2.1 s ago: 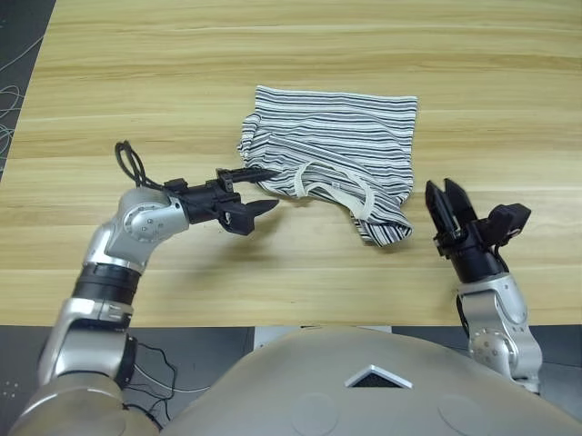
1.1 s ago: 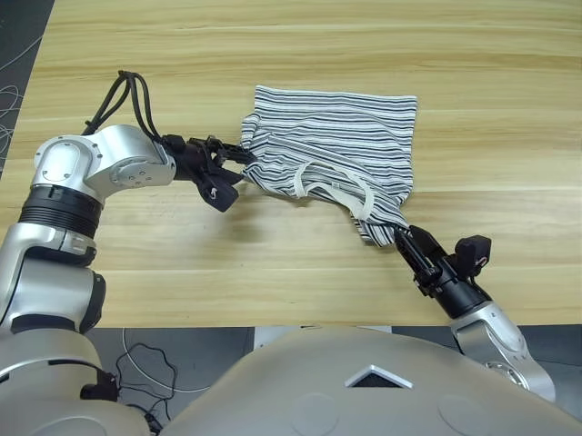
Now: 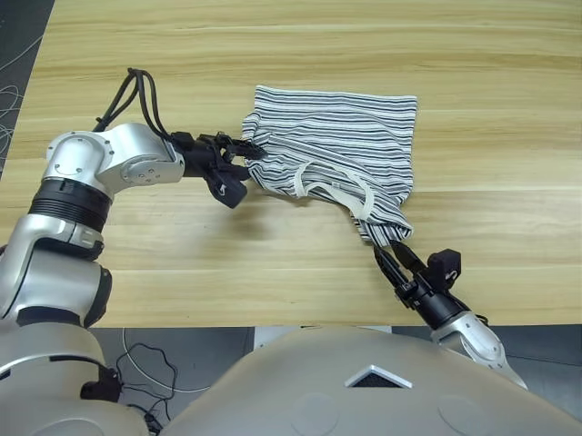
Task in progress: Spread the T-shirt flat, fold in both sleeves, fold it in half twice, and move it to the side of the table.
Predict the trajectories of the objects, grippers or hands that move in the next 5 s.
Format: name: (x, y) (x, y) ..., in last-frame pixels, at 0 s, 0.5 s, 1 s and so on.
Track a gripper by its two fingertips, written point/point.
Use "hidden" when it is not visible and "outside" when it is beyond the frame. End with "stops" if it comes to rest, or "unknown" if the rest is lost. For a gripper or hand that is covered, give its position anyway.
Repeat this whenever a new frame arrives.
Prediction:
black-and-white striped T-shirt: (335, 151) (335, 151) (335, 151) (335, 151) (335, 150) (352, 145) (355, 126) (353, 140) (354, 182) (354, 200) (354, 202)
left gripper: (267, 153)/(254, 173) (272, 167)/(267, 176) (273, 168)/(269, 174) (274, 169)/(270, 174) (272, 159)/(269, 164) (272, 97)/(269, 103) (274, 54)/(271, 60) (278, 112)/(276, 118) (267, 215)/(265, 221) (278, 244)/(275, 255) (306, 223)/(300, 243)
right gripper: (375, 245)/(391, 240) (398, 231)/(416, 226) (397, 233)/(414, 229) (396, 225)/(405, 224) (398, 224)/(403, 223) (456, 158)/(461, 153) (469, 113)/(473, 107) (449, 169)/(451, 163) (447, 254)/(447, 248) (443, 272)/(441, 260) (436, 244)/(433, 223)

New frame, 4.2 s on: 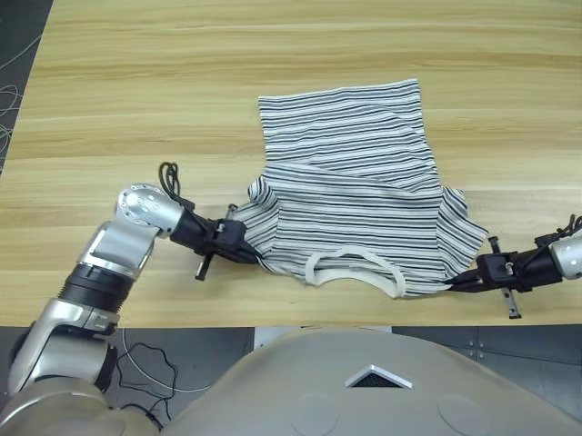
black-and-white striped T-shirt: (355, 199) (354, 201) (354, 203) (354, 202) (347, 194) (334, 181) stops
left gripper: (262, 256)/(260, 263) (289, 235)/(285, 250) (316, 214)/(310, 238) (293, 118)/(303, 134) (282, 107)/(296, 120) (270, 57)/(291, 64) (228, 37)/(252, 37) (186, 197)/(200, 192) (211, 233)/(219, 226) (214, 224)/(221, 218) (211, 219)/(215, 218)
right gripper: (447, 288)/(446, 282) (440, 261)/(438, 245) (434, 233)/(430, 208) (374, 149)/(385, 132) (380, 124)/(393, 109) (383, 89)/(400, 76) (429, 96)/(450, 89) (499, 144)/(521, 146) (501, 131)/(525, 133) (496, 132)/(520, 134) (493, 134)/(516, 136)

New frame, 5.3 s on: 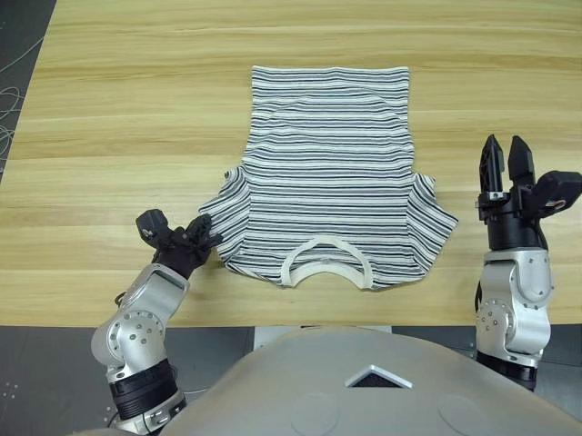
black-and-white striped T-shirt: (328, 183) (330, 183) (334, 183) (334, 183) (334, 183) (334, 183) (334, 183) (345, 182) (360, 181) stops
left gripper: (205, 216)/(209, 214) (219, 203)/(224, 201) (256, 223)/(261, 222) (257, 223)/(270, 226) (239, 206)/(260, 208) (210, 184)/(233, 183) (200, 180)/(223, 177) (199, 181)/(222, 178) (200, 181)/(223, 179) stops
right gripper: (492, 134)/(515, 135) (490, 138)/(513, 139) (485, 143)/(508, 144) (484, 144)/(507, 145) (472, 183)/(487, 186) (449, 228)/(455, 235) (432, 213)/(438, 217) (447, 212)/(452, 212) (462, 207)/(467, 206) (441, 205)/(445, 204) (420, 202)/(425, 201)

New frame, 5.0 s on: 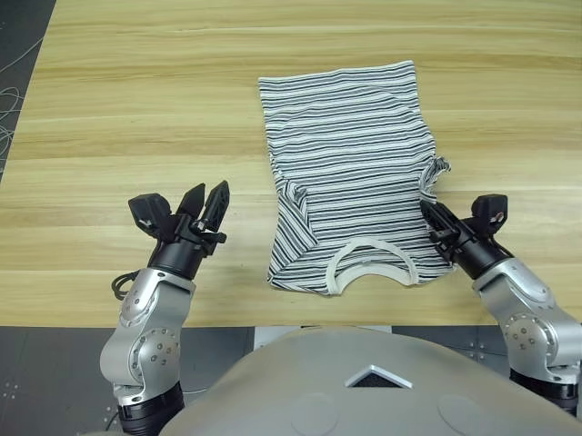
left gripper: (204, 183)/(226, 181) (203, 185)/(226, 183) (203, 186)/(226, 183) (202, 183)/(225, 180) (203, 162)/(229, 166) (216, 141)/(245, 163) (217, 160)/(241, 184) (217, 167)/(241, 190) (215, 177)/(239, 199) (224, 183)/(247, 205) (230, 190)/(253, 211)
right gripper: (420, 202)/(425, 201) (415, 213)/(419, 213) (406, 221)/(415, 217) (420, 220)/(428, 218) (437, 201)/(445, 198) (481, 171)/(490, 167) (450, 210)/(456, 232) (452, 192)/(452, 205) (449, 229)/(452, 235) (436, 236)/(442, 240) (424, 242)/(432, 244)

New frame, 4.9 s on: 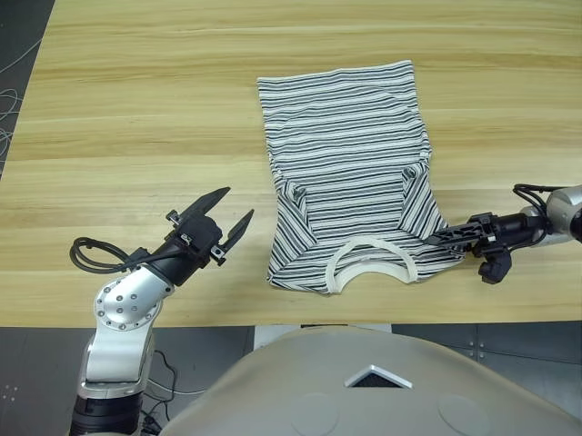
left gripper: (230, 188)/(254, 209) (232, 202)/(251, 224) (234, 216)/(248, 239) (212, 218)/(215, 241) (267, 235)/(260, 245) (280, 242)/(272, 249) (292, 247)/(284, 253) (304, 253)/(297, 257) (313, 257)/(308, 260) (313, 260)/(309, 262) (316, 281)/(312, 283)
right gripper: (424, 241)/(433, 243) (422, 249)/(429, 251) (420, 257)/(425, 259) (419, 259)/(423, 261) (420, 254)/(424, 256) (420, 252)/(424, 254) (420, 252)/(424, 253) (420, 252)/(424, 253) (420, 252)/(424, 254) (418, 258)/(422, 259) (417, 259)/(421, 261)

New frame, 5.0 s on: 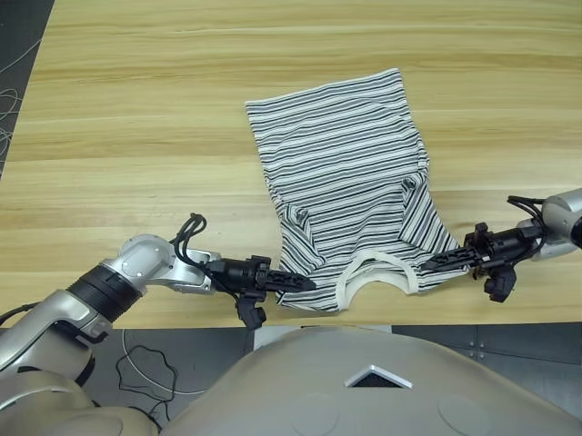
black-and-white striped T-shirt: (352, 194) (340, 158) (336, 143) (338, 135) (338, 130) (338, 129) (338, 129) (338, 129) (314, 144) (240, 142) (239, 141)
left gripper: (316, 285)/(313, 288) (307, 215)/(304, 219) (286, 144)/(284, 147) (274, 114)/(275, 118) (270, 88)/(273, 92) (231, 63)/(253, 69) (185, 20)/(223, 27) (308, 112)/(326, 137) (277, 151)/(286, 178) (185, 112)/(180, 134) (198, 91)/(194, 114)
right gripper: (420, 266)/(424, 268) (385, 171)/(388, 174) (380, 104)/(383, 108) (384, 82)/(385, 85) (385, 75)/(384, 80) (393, 42)/(414, 38) (415, 0)/(454, 0) (453, 0)/(491, 3) (432, 4)/(471, 1) (406, 23)/(445, 13) (330, 97)/(359, 80)

